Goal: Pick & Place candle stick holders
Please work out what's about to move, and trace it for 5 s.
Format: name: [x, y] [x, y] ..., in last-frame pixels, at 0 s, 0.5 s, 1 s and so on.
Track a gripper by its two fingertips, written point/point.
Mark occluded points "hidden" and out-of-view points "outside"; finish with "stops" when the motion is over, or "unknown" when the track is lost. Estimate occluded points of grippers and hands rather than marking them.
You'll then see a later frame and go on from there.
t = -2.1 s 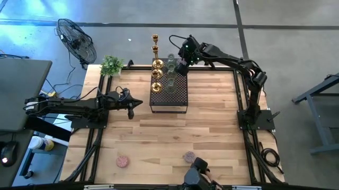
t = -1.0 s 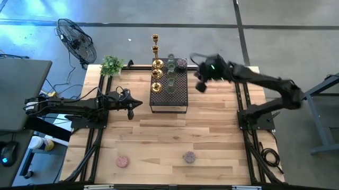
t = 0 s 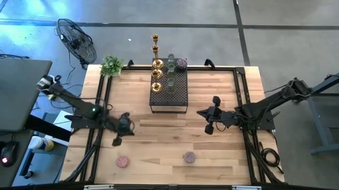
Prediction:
robot's left gripper: [134, 134]/[134, 134] [124, 152]/[124, 161] [121, 155]/[123, 169] [122, 154]/[123, 168] [123, 154]/[123, 164] [132, 141]/[130, 151] [151, 128]/[147, 137] [159, 123]/[154, 132] [166, 131]/[163, 140] [174, 125]/[174, 134] [173, 125]/[173, 135]

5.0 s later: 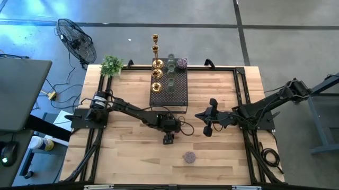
pink candle tin: hidden [173, 132] [173, 132] [173, 132] [173, 132] [173, 132] [174, 130] [175, 129] [187, 127] [189, 91] [184, 76]
robot's left gripper: [173, 125]/[173, 135] [170, 127]/[170, 136] [162, 134]/[162, 134] [153, 126]/[153, 127] stops
robot's right gripper: [195, 116]/[195, 116] [195, 116]/[195, 116] [193, 122]/[193, 122] [184, 135]/[185, 132] [171, 141]/[175, 129] [170, 137]/[172, 126] [170, 137]/[172, 126] [171, 138]/[172, 128] [181, 137]/[183, 126] [185, 93]/[190, 84] [181, 80]/[186, 73]

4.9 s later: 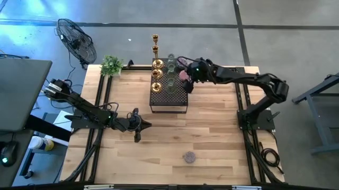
robot's right gripper: [181, 81]/[186, 73] [180, 79]/[185, 71] [179, 79]/[184, 71] [178, 78]/[183, 70] [179, 79]/[184, 71] [179, 79]/[184, 71] [179, 80]/[184, 71] [179, 79]/[185, 71] [180, 79]/[185, 70] [187, 86]/[191, 79] [192, 131]/[192, 130]

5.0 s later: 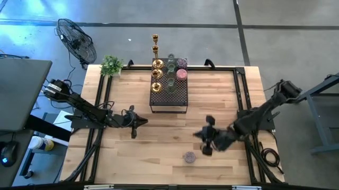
lavender patterned candle tin: [190, 157] [190, 157] [190, 157] hidden hidden hidden [183, 99] [183, 87] stops
robot's right gripper: [193, 133]/[193, 133] [190, 162]/[192, 153] [188, 162]/[192, 149] [188, 164]/[190, 151] [189, 162]/[191, 150] [187, 158]/[189, 147] [182, 112]/[186, 102] [180, 92]/[185, 84] [180, 92]/[185, 84] [179, 91]/[184, 83] [179, 91]/[184, 81]

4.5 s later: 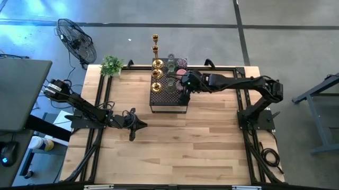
robot's left gripper: [147, 125]/[147, 126] [147, 125]/[147, 126] [147, 125]/[147, 126] [146, 105]/[146, 106] [138, 99]/[139, 100] [133, 94]/[133, 95] stops
robot's right gripper: [179, 91]/[184, 83] [178, 91]/[184, 82] [184, 95]/[187, 85] [200, 99]/[201, 98] [213, 100]/[213, 100] [215, 94]/[215, 94] [218, 87]/[218, 87] stops

